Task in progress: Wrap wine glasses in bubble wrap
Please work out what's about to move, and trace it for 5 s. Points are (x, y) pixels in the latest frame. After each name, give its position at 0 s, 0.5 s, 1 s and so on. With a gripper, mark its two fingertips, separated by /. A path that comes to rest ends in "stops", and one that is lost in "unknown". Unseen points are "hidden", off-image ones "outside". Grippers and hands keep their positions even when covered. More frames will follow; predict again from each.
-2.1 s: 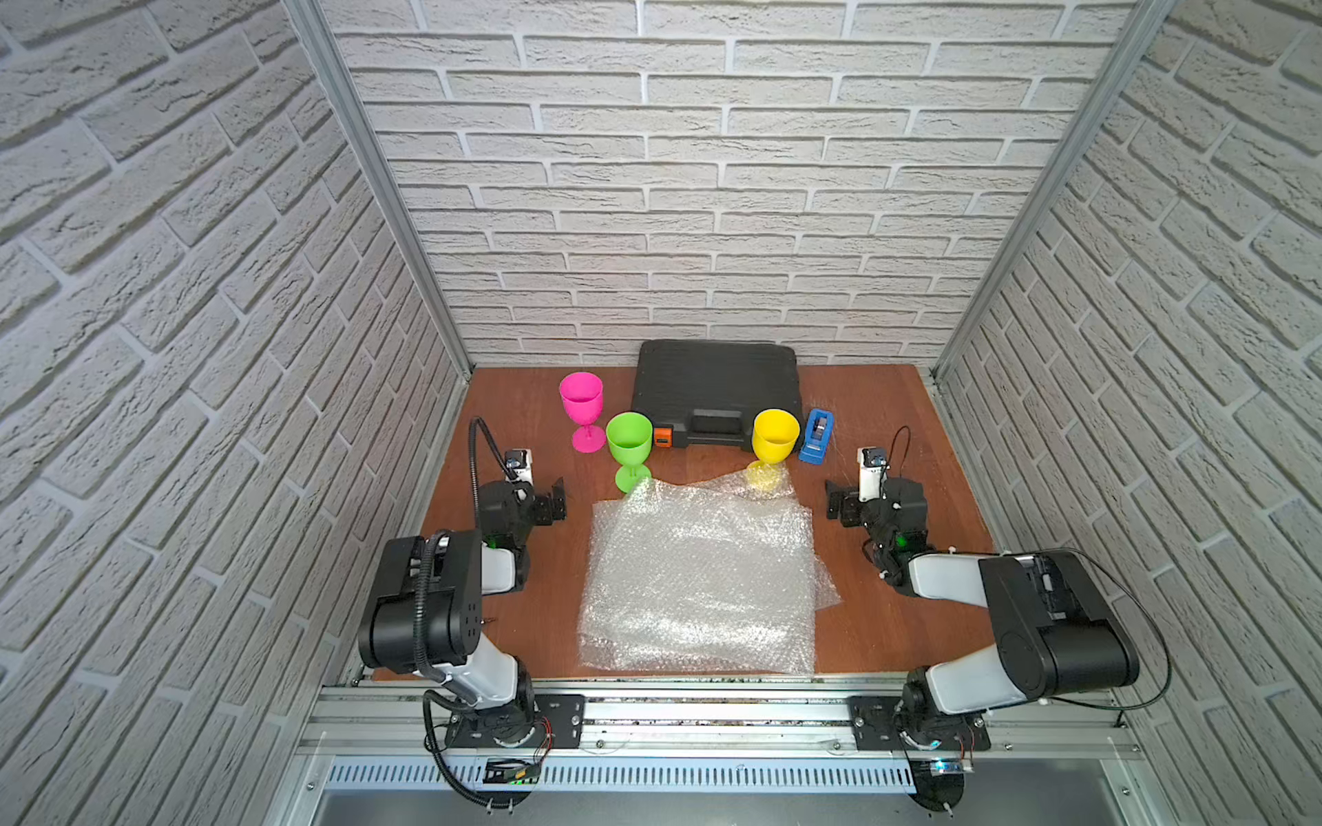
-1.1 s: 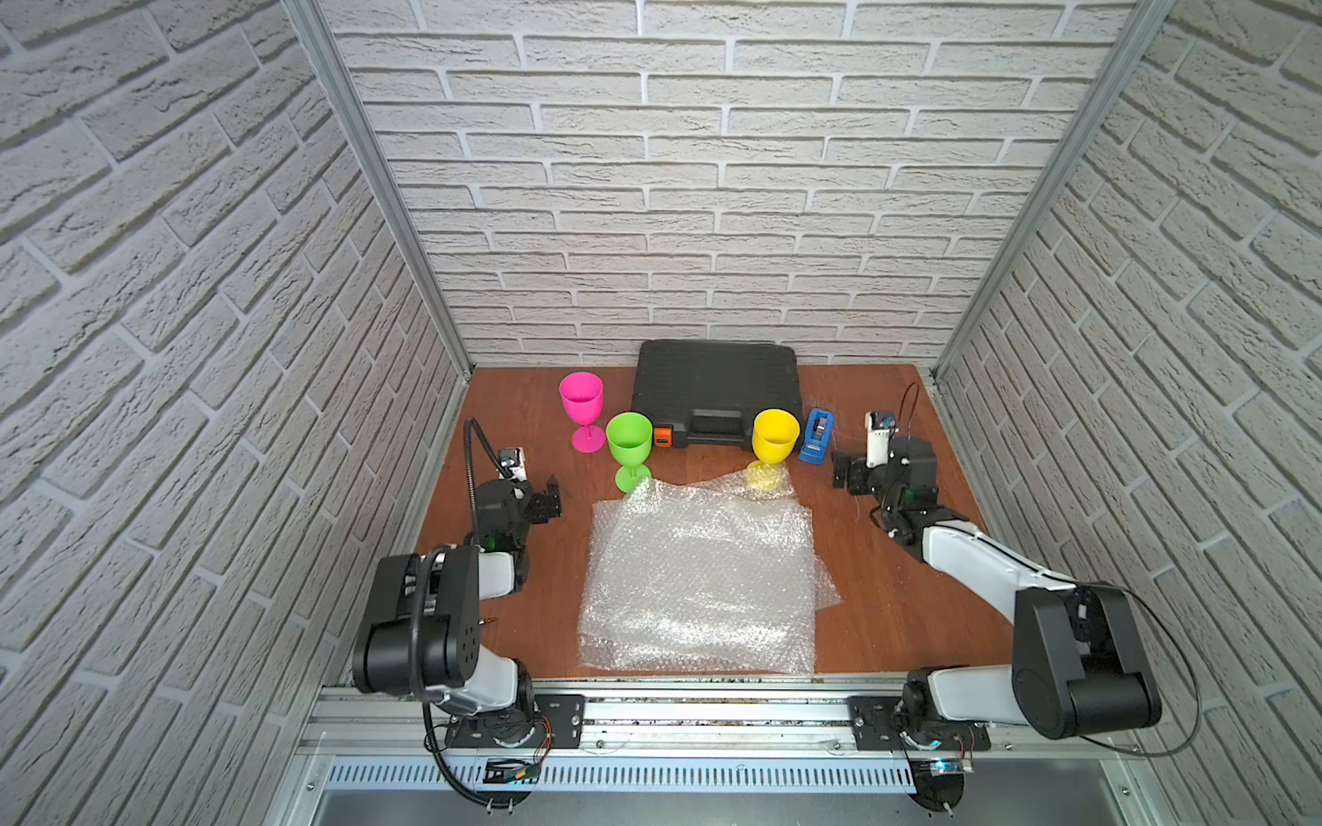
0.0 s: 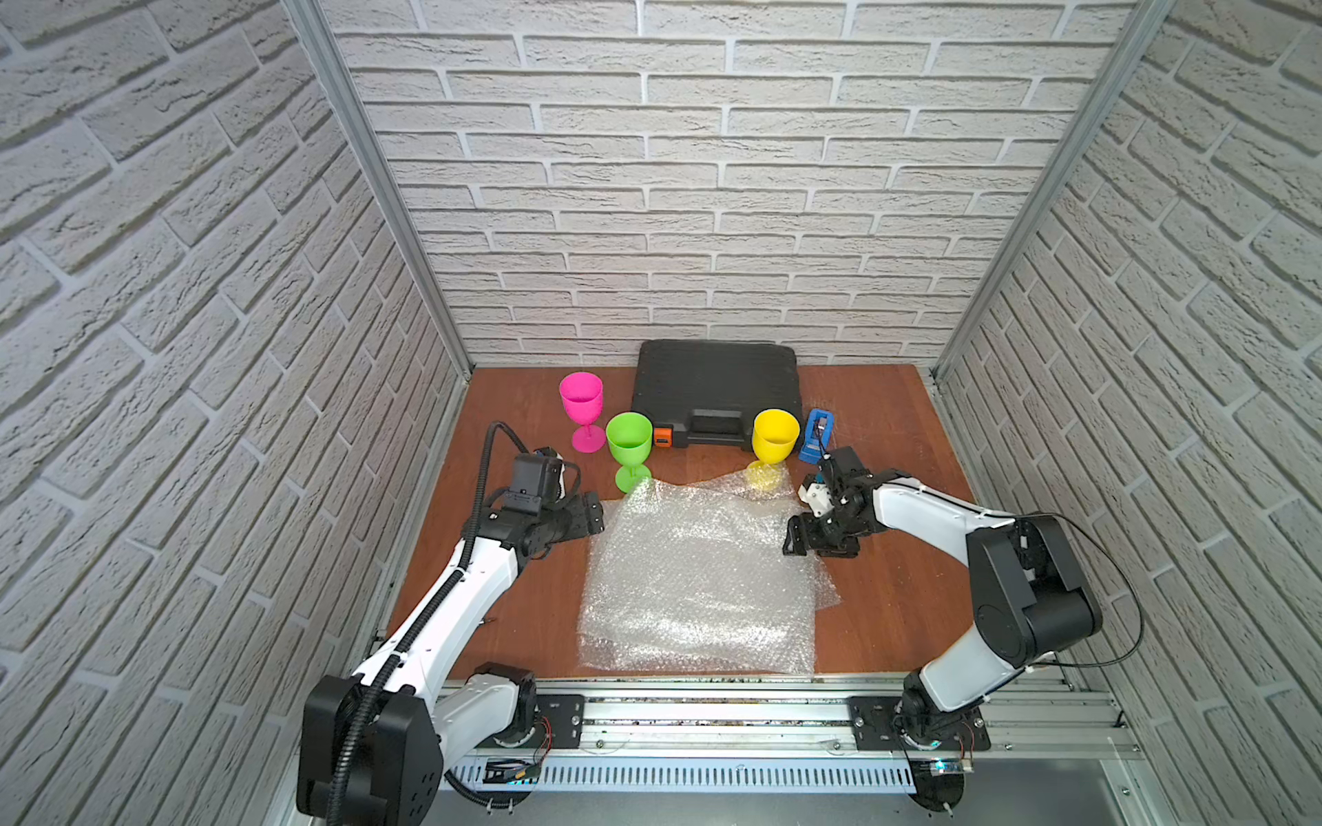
bubble wrap sheet: (700, 578) (687, 580) (674, 583) (642, 579) (546, 551) (504, 530) (499, 531) (508, 541) stops
stack of bubble wrap sheets: (702, 572) (688, 575) (674, 578) (641, 574) (543, 544) (500, 520) (492, 521) stops
robot's left gripper: (555, 522)/(600, 511) (556, 556)/(603, 540) (585, 563)/(620, 549) (581, 529)/(583, 528) (486, 499)/(489, 498) (454, 461)/(459, 458) (427, 443)/(474, 424) (433, 430)/(484, 416) (575, 520)/(617, 528) (587, 540)/(599, 543) (572, 512)/(575, 511)
robot's right gripper: (785, 552)/(816, 554) (786, 560)/(787, 560) (773, 569)/(773, 569) (732, 583)/(732, 583) (624, 567)/(624, 567) (569, 554)/(569, 554) (563, 555)/(590, 557) (576, 548)/(604, 546) (667, 532)/(691, 535) (679, 532)/(700, 535) (625, 548)/(650, 544)

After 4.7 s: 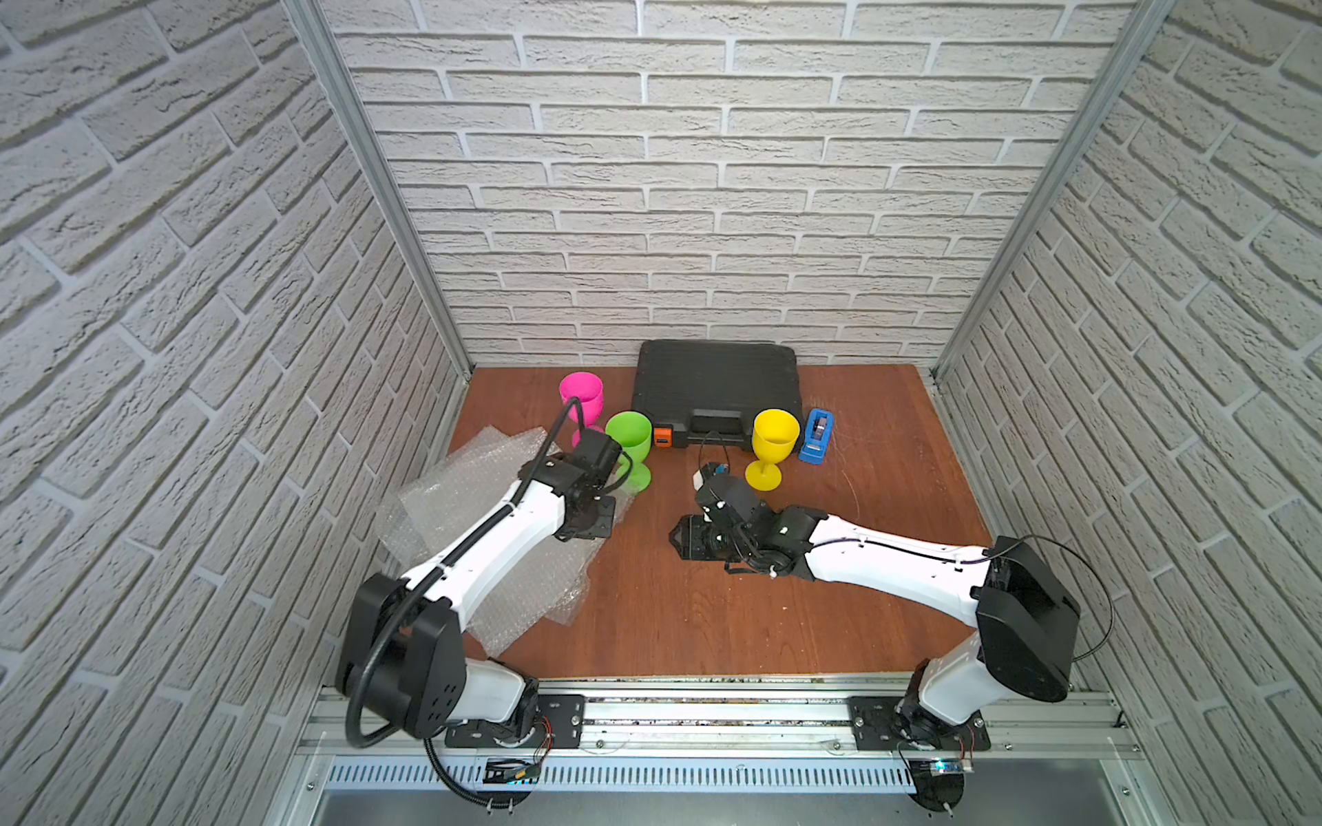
bubble wrap sheet: (512, 545) (512, 545) (515, 547) (584, 555) (651, 561) (702, 563) (724, 566) (718, 570) stops
robot's left gripper: (583, 524)/(587, 525) (576, 510)/(579, 510) (569, 508)/(578, 505) (551, 494)/(588, 481) (571, 524)/(602, 515) (582, 562)/(604, 553) (547, 550)/(568, 537) (589, 526)/(618, 519) (613, 547)/(625, 546) (615, 547)/(616, 547) (606, 566)/(613, 564)
robot's right gripper: (669, 538)/(691, 538) (571, 556)/(597, 549) (576, 551)/(581, 551) (657, 533)/(657, 533) (785, 558)/(786, 558) (813, 547)/(813, 547) (808, 555)/(808, 555) (806, 557)/(807, 557) (806, 557)/(806, 557) (811, 553)/(811, 553) (814, 556)/(835, 555)

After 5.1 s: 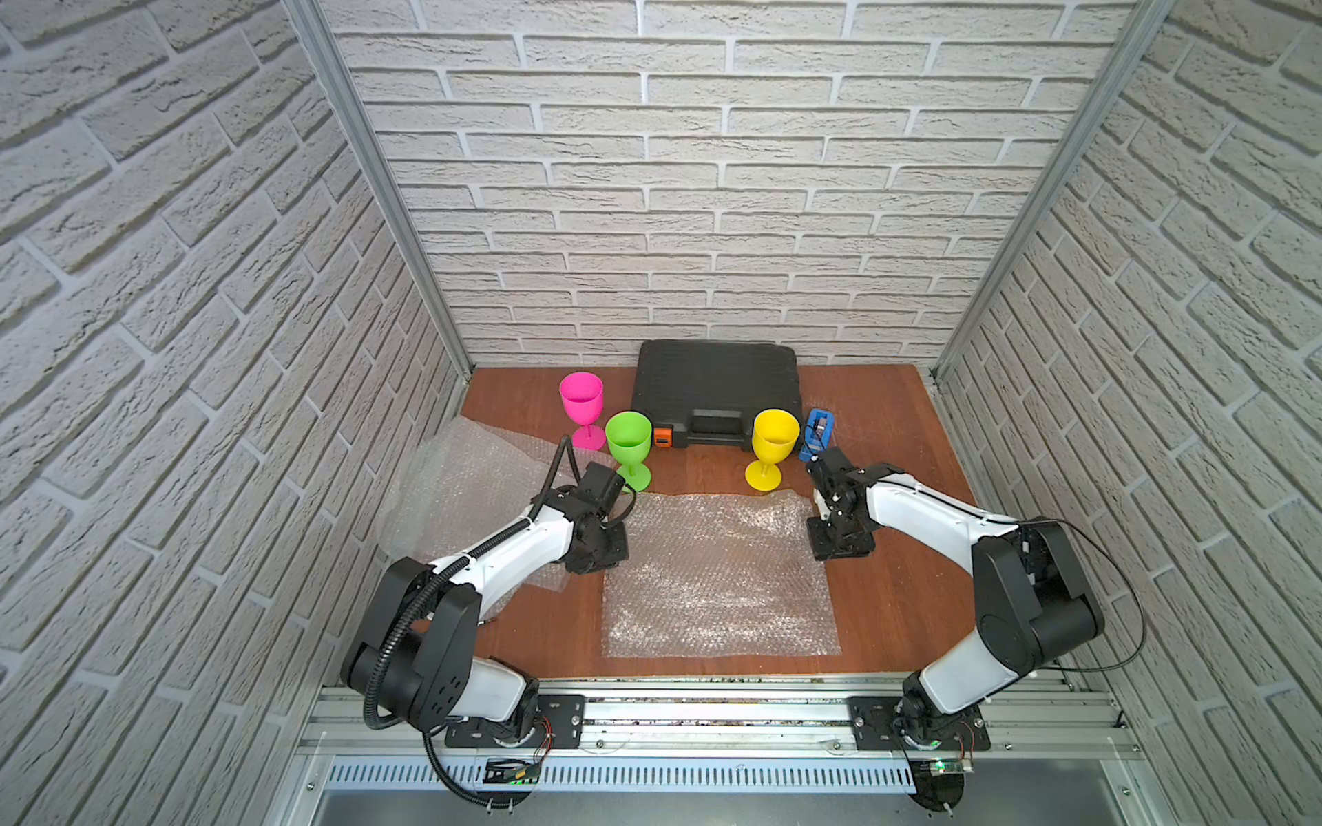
robot's left gripper: (606, 560)/(614, 558) (614, 528)/(627, 526) (616, 563)/(627, 561) (656, 564)/(667, 561) (630, 546)/(663, 538) (642, 549)/(655, 546) (632, 547)/(651, 543) (608, 551)/(633, 545) (619, 564)/(645, 557) (630, 571)/(656, 564) (600, 567)/(644, 557)
robot's right gripper: (818, 555)/(842, 553) (795, 508)/(801, 509) (794, 514)/(795, 515) (825, 507)/(830, 511) (807, 466)/(842, 478) (786, 477)/(817, 482) (780, 549)/(809, 567) (793, 543)/(828, 559) (792, 501)/(832, 504) (783, 470)/(819, 460) (765, 464)/(802, 448)

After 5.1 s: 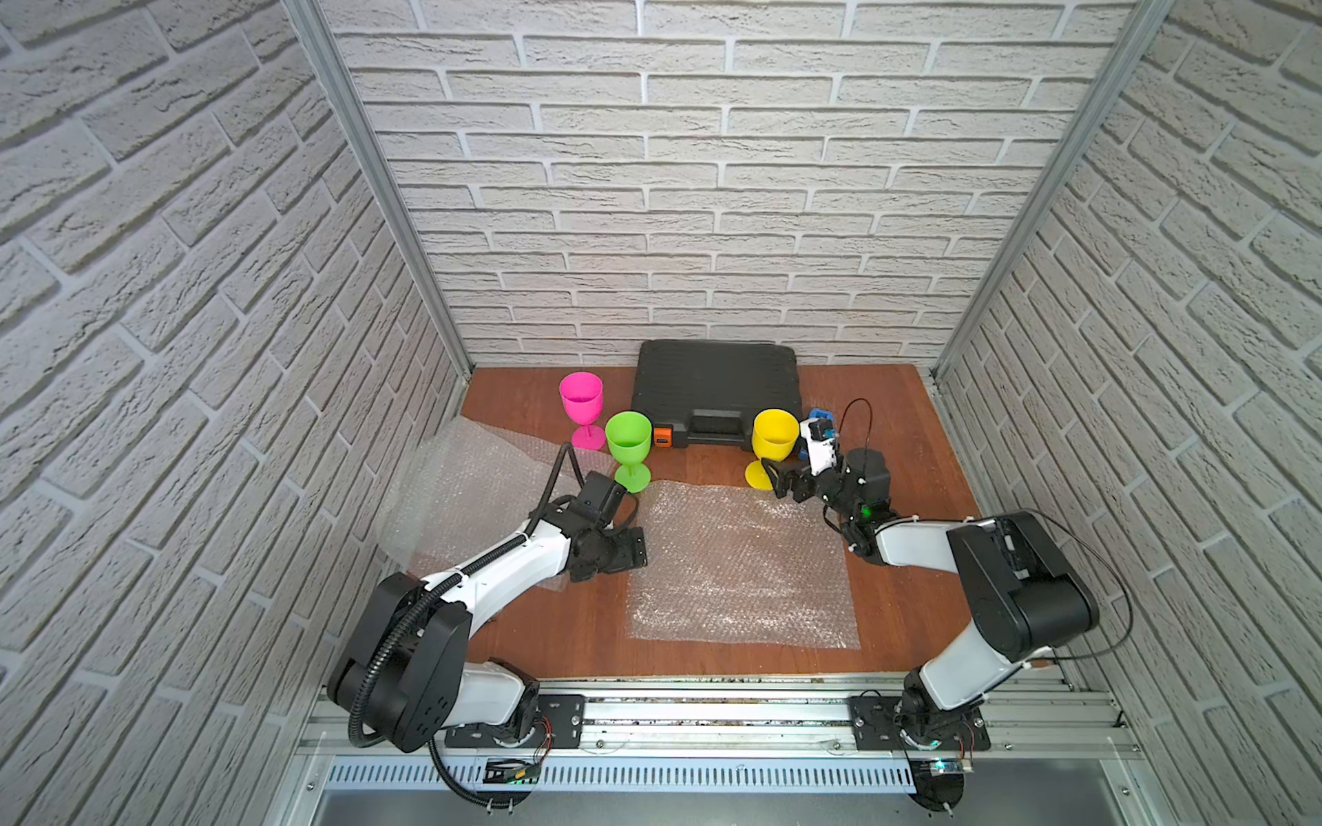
yellow wine glass: (770, 446) (770, 443) (772, 440) (777, 436) (754, 493) (710, 549) (684, 571) (687, 567) (697, 562) (707, 557) (708, 555)
robot's left gripper: (598, 567)/(643, 557) (592, 563)/(637, 551) (591, 563)/(636, 551) (605, 572)/(646, 561) (636, 567)/(671, 560) (619, 572)/(647, 564) (638, 566)/(652, 562) (643, 569)/(645, 568) (642, 566)/(643, 566) (655, 532)/(656, 532) (698, 530)/(699, 530)
robot's right gripper: (762, 459)/(799, 443) (749, 442)/(783, 426) (752, 438)/(780, 425) (757, 434)/(786, 420) (736, 483)/(764, 476) (675, 537)/(707, 540) (660, 555)/(693, 562) (658, 557)/(702, 566) (697, 519)/(731, 528) (731, 563)/(744, 566) (728, 556)/(738, 559)

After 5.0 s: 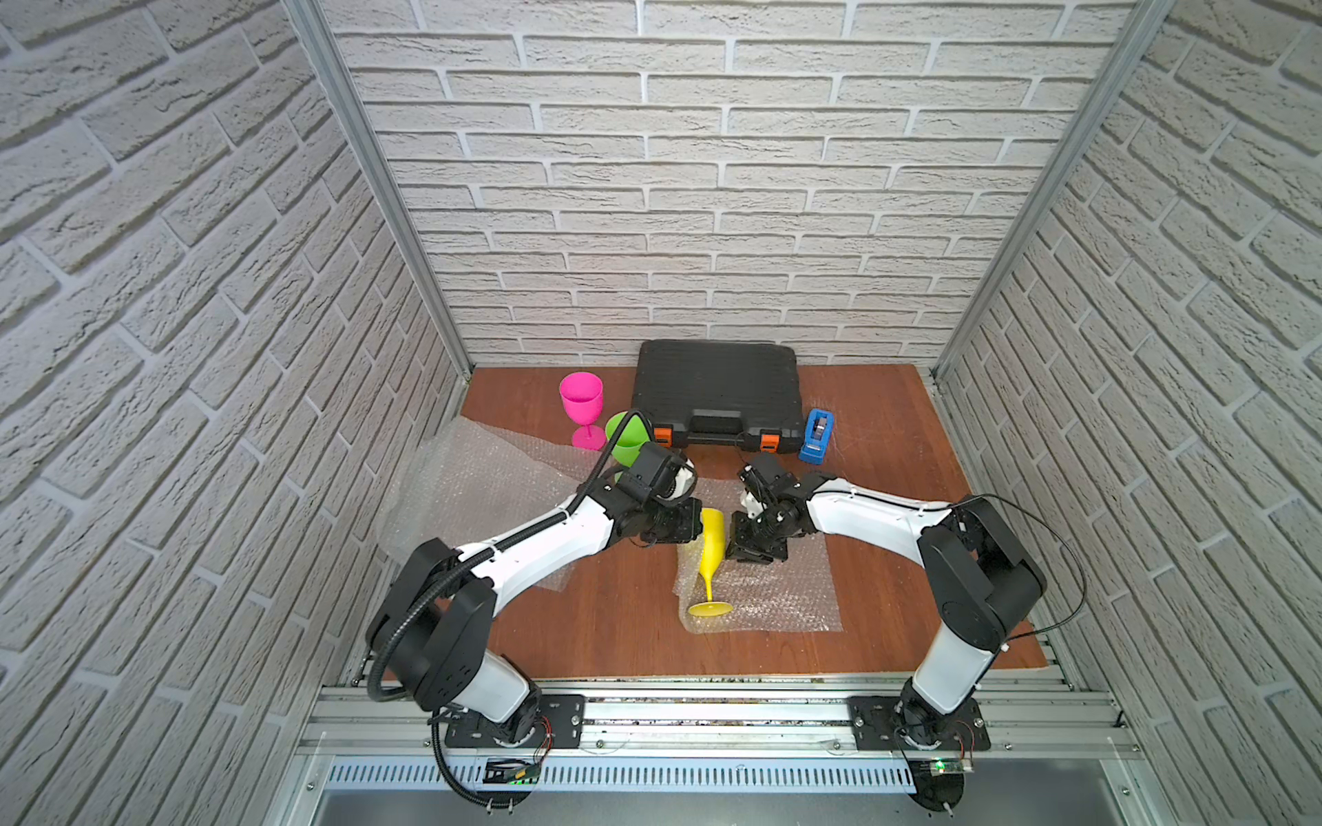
bubble wrap sheet: (754, 553) (751, 553) (748, 554) (746, 556) (744, 557) (742, 555) (736, 551) (715, 548) (708, 547) stops
yellow wine glass: (708, 555) (710, 559) (712, 559) (714, 557) (716, 556) (714, 557) (707, 559) (684, 561) stops
robot's left gripper: (702, 530)/(703, 530) (731, 539)/(732, 539) (735, 542)/(736, 542) (710, 524)/(741, 527) (703, 516)/(749, 530) (707, 532)/(748, 545) (704, 535)/(739, 541) (677, 543)/(707, 538) (664, 546)/(689, 534) (665, 544)/(694, 536) (667, 545)/(697, 540)
robot's right gripper: (727, 556)/(737, 559) (746, 539)/(762, 547) (729, 525)/(741, 533) (743, 533)/(744, 533) (755, 540)/(756, 540) (762, 541)/(763, 541) (767, 536)/(779, 541) (722, 573)/(728, 574) (690, 605)/(693, 605) (693, 611)/(698, 613) (713, 549)/(716, 551)

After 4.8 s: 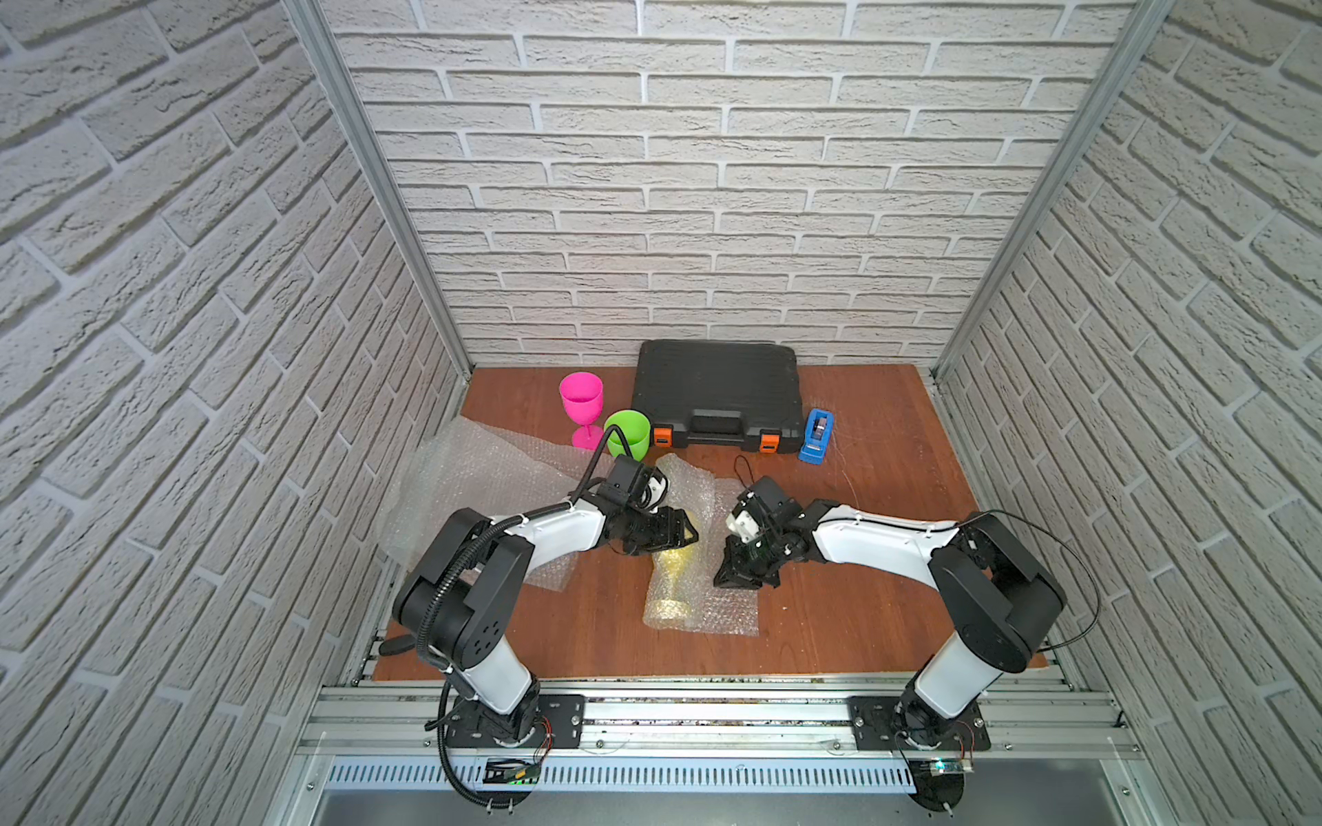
yellow wine glass: (673, 562) (674, 563) (675, 564) (675, 564) (675, 564) (680, 563) (691, 561) stops
robot's left gripper: (666, 545)/(696, 539) (667, 545)/(698, 541) (666, 544)/(699, 542) (661, 541)/(697, 542) (657, 541)/(694, 542) (650, 539)/(695, 540) (642, 529)/(688, 526) (670, 531)/(706, 528) stops
robot's right gripper: (716, 582)/(720, 583) (702, 533)/(705, 535) (700, 496)/(702, 498) (718, 523)/(733, 533) (690, 562)/(702, 570) (692, 565)/(695, 567) (704, 572)/(707, 574) (727, 551)/(755, 564) (714, 553)/(741, 570) (711, 549)/(730, 570) (708, 557)/(718, 566)

